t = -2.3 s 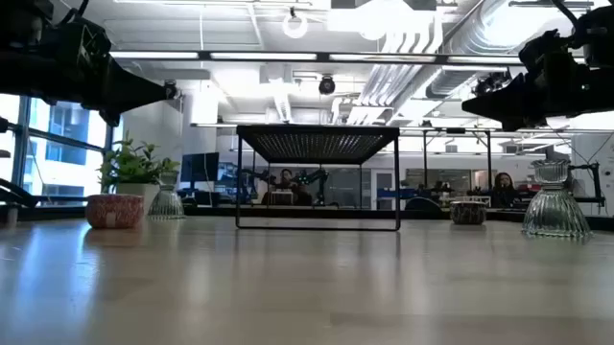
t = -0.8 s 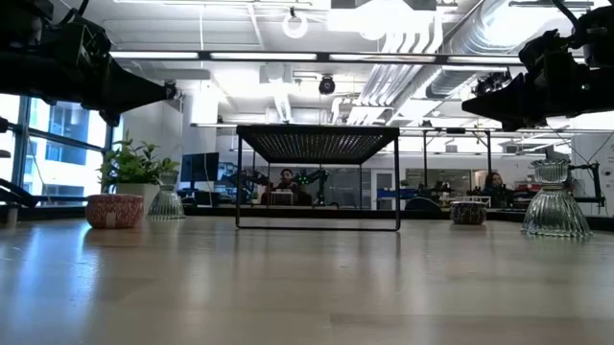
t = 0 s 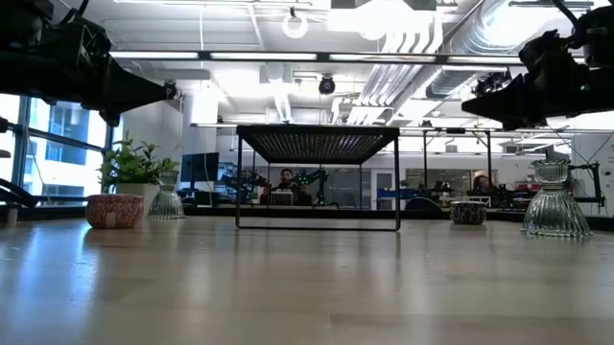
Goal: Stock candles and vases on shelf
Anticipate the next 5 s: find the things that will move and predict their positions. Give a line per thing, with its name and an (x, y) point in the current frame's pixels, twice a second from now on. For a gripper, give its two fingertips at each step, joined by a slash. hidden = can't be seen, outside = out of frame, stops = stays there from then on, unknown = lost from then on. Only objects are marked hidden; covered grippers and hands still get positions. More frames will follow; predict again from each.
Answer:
dark patterned candle tin: (468, 213) (468, 213) (468, 213) (468, 213) (468, 213) (468, 213) (468, 213) (466, 213) (463, 209) (418, 134) (366, 127)
robot's left gripper: (166, 94)/(165, 92) (166, 93)/(166, 91) (168, 110)/(168, 110) (169, 122)/(169, 122) (169, 122)/(169, 122) (169, 122)/(169, 122) (169, 122)/(169, 122) (169, 122)/(169, 122) (169, 121)/(169, 121) stops
robot's right gripper: (461, 108)/(461, 108) (460, 93)/(460, 93) (465, 76)/(465, 76) (459, 106)/(459, 106) (462, 164)/(462, 164) (467, 189)/(480, 192) (457, 201)/(479, 204) (453, 213)/(473, 212) (452, 212)/(471, 212) (404, 132)/(423, 137) (350, 126)/(366, 130)

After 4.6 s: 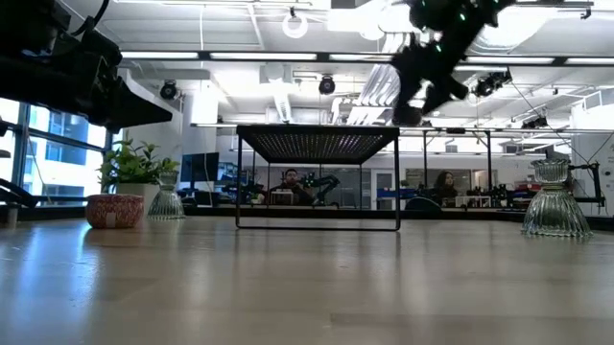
dark patterned candle tin: (407, 116) (356, 130) hidden hidden hidden hidden hidden hidden hidden hidden hidden
robot's left gripper: (171, 117)/(171, 117) (171, 117)/(171, 117) (170, 119)/(170, 119) (170, 118)/(170, 118) (170, 118)/(170, 118) (170, 118)/(170, 118) (170, 118)/(170, 118) (168, 122)/(168, 122) (169, 108)/(169, 108) (160, 120)/(160, 120) (161, 153)/(171, 147)
robot's right gripper: (393, 112)/(411, 119) (343, 129)/(358, 134) (340, 140)/(355, 144) (339, 140)/(353, 144) (338, 140)/(354, 144) (337, 140)/(352, 143) (333, 128)/(345, 125) (354, 92)/(360, 93) (401, 90)/(401, 90) (420, 94)/(420, 94) (421, 90)/(421, 90)

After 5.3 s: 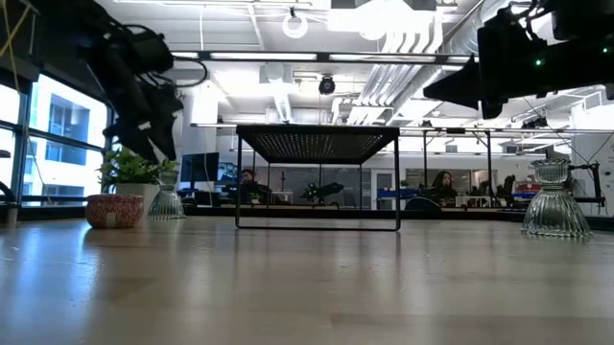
ribbed glass vase: (167, 196) (167, 196) (167, 196) (176, 184) (187, 169) (198, 154) (259, 114) (291, 118) (295, 129) stops
robot's left gripper: (157, 164)/(174, 161) (158, 172)/(176, 171) (158, 183)/(180, 183) (168, 185)/(185, 183) (177, 177)/(188, 175) (202, 131)/(212, 128) (261, 87)/(269, 80) (297, 106)/(306, 101) (299, 117)/(308, 114) (294, 124)/(304, 121) (293, 125)/(307, 120)

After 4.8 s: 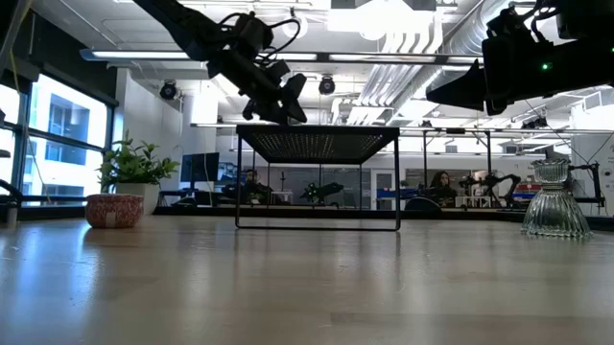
robot's left gripper: (295, 124)/(305, 121) (289, 122)/(304, 118) (289, 115)/(303, 112) (283, 86)/(289, 85) (256, 90)/(257, 89) (221, 103)/(221, 103) (223, 116)/(223, 116) (214, 127)/(214, 127) (213, 134)/(213, 134) (211, 141)/(211, 141) (205, 152)/(205, 152)
robot's right gripper: (426, 97)/(427, 97) (426, 97)/(427, 97) (426, 97)/(427, 97) (427, 104)/(427, 104) (428, 104)/(428, 105) (428, 105)/(428, 105) (427, 96)/(427, 96) (423, 63)/(423, 63) (462, 98)/(462, 98) outside outside

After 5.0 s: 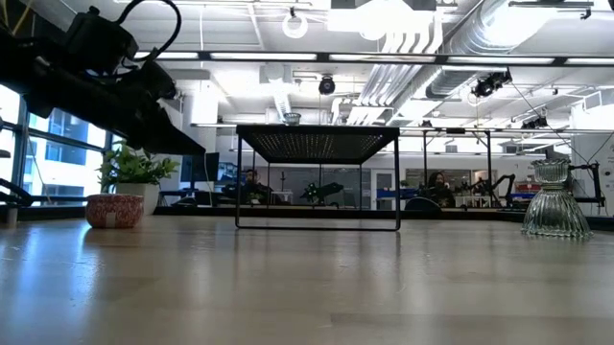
pale candle tin: hidden hidden hidden hidden (568, 111) (408, 76) (365, 115) (352, 128) (352, 131) (352, 133) hidden
robot's right gripper: outside outside outside outside (547, 119)/(572, 141) (379, 67)/(400, 81) (348, 130)/(363, 134) (341, 136)/(356, 139) stops

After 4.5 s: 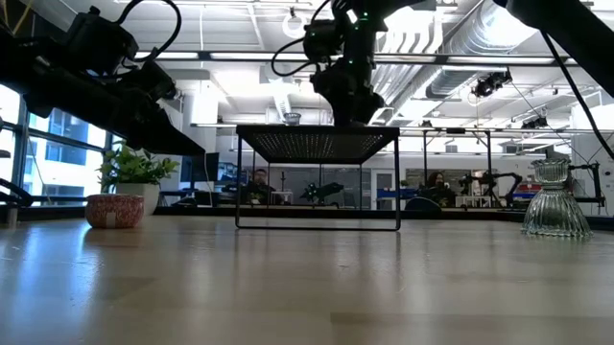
robot's left gripper: (205, 153)/(205, 153) (204, 153)/(204, 153) (204, 153)/(204, 153) (204, 154)/(204, 154) (204, 154)/(204, 154) (204, 154)/(204, 154) (203, 155)/(203, 155) (203, 155)/(203, 155) (202, 157)/(202, 157) (191, 174)/(191, 174) (213, 118)/(213, 118)
robot's right gripper: (341, 138)/(354, 141) (340, 138)/(354, 142) (342, 139)/(357, 142) (346, 137)/(361, 140) (346, 121)/(362, 126) (330, 116)/(338, 119) (325, 126)/(326, 126) (332, 128)/(332, 128) (336, 106)/(336, 106) (317, 79)/(317, 79) (374, 62)/(374, 62)

